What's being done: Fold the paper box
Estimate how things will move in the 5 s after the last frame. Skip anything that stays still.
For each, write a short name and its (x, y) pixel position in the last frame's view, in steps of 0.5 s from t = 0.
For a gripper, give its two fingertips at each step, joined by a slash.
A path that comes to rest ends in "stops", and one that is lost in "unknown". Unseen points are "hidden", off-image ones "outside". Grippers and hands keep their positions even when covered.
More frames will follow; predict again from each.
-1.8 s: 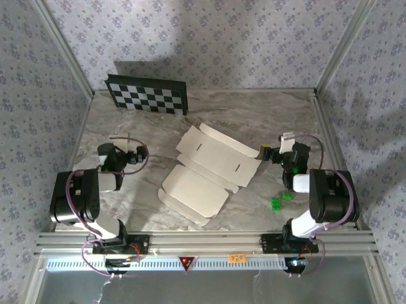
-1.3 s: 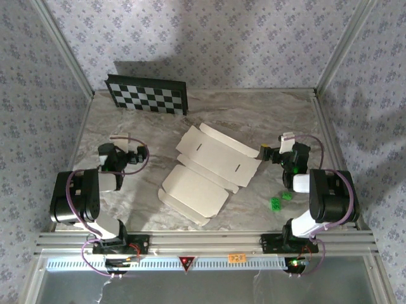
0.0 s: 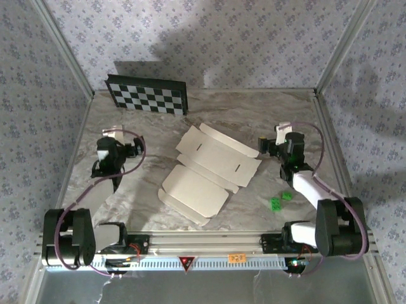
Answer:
robot's left gripper: (116, 139)/(138, 137) (150, 142)/(170, 143) (168, 156)/(187, 159) (178, 166)/(192, 169) (177, 172)/(190, 174) (172, 173)/(188, 172) (166, 165)/(185, 163) (174, 165)/(184, 160) (175, 169)/(185, 164) (180, 171)/(188, 167) (185, 165)/(192, 161)
robot's right gripper: (263, 138)/(285, 136) (232, 152)/(253, 148) (219, 168)/(239, 167) (215, 173)/(234, 174) (220, 163)/(239, 165) (217, 153)/(233, 154) (211, 157)/(226, 157) (209, 164)/(221, 166) (210, 169)/(222, 171) stops

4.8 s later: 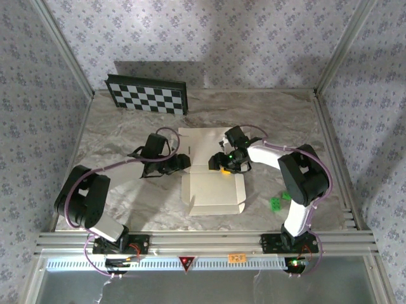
white cardboard box: (212, 170) (212, 170) (212, 170) (210, 171) (208, 172) (205, 174) stops
robot's left gripper: (182, 167)/(190, 164) (188, 166)/(195, 163) (194, 168)/(199, 166) (197, 170)/(198, 169) (193, 172)/(193, 172) (185, 174)/(187, 173) (175, 151)/(180, 149) (169, 138)/(174, 135) (169, 135)/(175, 132) stops
robot's right gripper: (210, 169)/(221, 171) (210, 169)/(221, 171) (211, 169)/(221, 171) (211, 169)/(222, 172) (207, 172)/(218, 173) (204, 174)/(215, 176) (204, 153)/(215, 155) (198, 133)/(207, 136) (195, 135)/(203, 138) stops

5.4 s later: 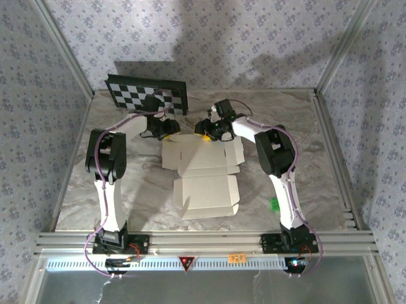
robot's left gripper: (170, 136)/(178, 132) (168, 136)/(177, 132) (170, 135)/(178, 131) (178, 131)/(184, 128) (184, 133)/(188, 131) (185, 136)/(191, 133) (185, 137)/(191, 134) (177, 126)/(188, 123) (160, 139)/(170, 136) (165, 147)/(171, 145) (170, 140)/(171, 140)
robot's right gripper: (195, 134)/(202, 137) (195, 134)/(202, 137) (195, 134)/(202, 137) (195, 134)/(202, 137) (196, 134)/(202, 137) (197, 135)/(202, 138) (197, 135)/(202, 138) (198, 136)/(204, 140) (203, 136)/(209, 138) (206, 140)/(213, 142) (212, 133)/(220, 135)

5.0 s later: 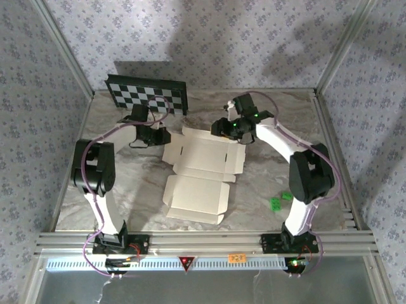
white cardboard box: (201, 173) (206, 160) (208, 167) (208, 170) (208, 174) (206, 159) (204, 148) (203, 159) (207, 166) (212, 172) (212, 173)
robot's left gripper: (169, 141)/(171, 140) (175, 121)/(176, 122) (181, 127)/(181, 128) (180, 133)/(180, 134) (180, 134)/(180, 134) (176, 117)/(184, 135) (171, 118)/(184, 124) (175, 136)/(186, 138) (177, 142)/(187, 142) (180, 160)/(186, 159) (181, 168)/(184, 167)
robot's right gripper: (212, 133)/(220, 135) (237, 116)/(247, 115) (227, 134)/(237, 121) (230, 161)/(233, 152) (231, 158)/(231, 157) (227, 151)/(228, 150) (228, 141)/(229, 141) (228, 153)/(228, 154) (233, 154)/(234, 154) stops

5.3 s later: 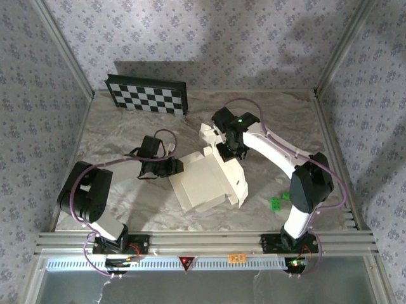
robot's left gripper: (181, 170)/(184, 169) (182, 172)/(185, 171) (181, 173)/(184, 172) (176, 156)/(182, 155) (175, 136)/(184, 138) (182, 131)/(189, 134) (187, 133)/(188, 134) (192, 135)/(193, 135) (193, 140)/(193, 140) (191, 147)/(191, 147) (193, 148)/(193, 148)
robot's right gripper: (229, 157)/(230, 156) (225, 157)/(226, 156) (222, 157)/(223, 157) (223, 154)/(224, 154) (224, 150)/(225, 150) (224, 151)/(224, 150) (224, 150)/(225, 149) (226, 147)/(226, 147) (226, 146)/(227, 146) (223, 150)/(223, 149) (222, 150)/(223, 150)

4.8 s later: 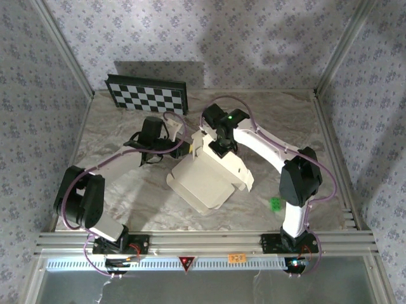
white cardboard box: (211, 171) (211, 172) (210, 173) (210, 173) (210, 173) (210, 173) (210, 173) (210, 173) (207, 174) stops
robot's left gripper: (191, 147)/(192, 147) (194, 150)/(194, 150) (188, 156)/(192, 157) (187, 133)/(192, 135) (196, 133)/(198, 133) (197, 134)/(199, 134) (194, 132)/(197, 133) (197, 136)/(198, 137) (198, 138)/(198, 138) (198, 141)/(198, 141) (197, 143)/(197, 143)
robot's right gripper: (222, 150)/(223, 150) (222, 150)/(223, 150) (221, 151)/(222, 151) (221, 151)/(222, 151) (221, 152)/(222, 151) (221, 152)/(222, 151) (221, 152)/(222, 151) (221, 152)/(222, 151) (220, 154)/(222, 152) (216, 154)/(223, 148) (216, 146)/(225, 141)

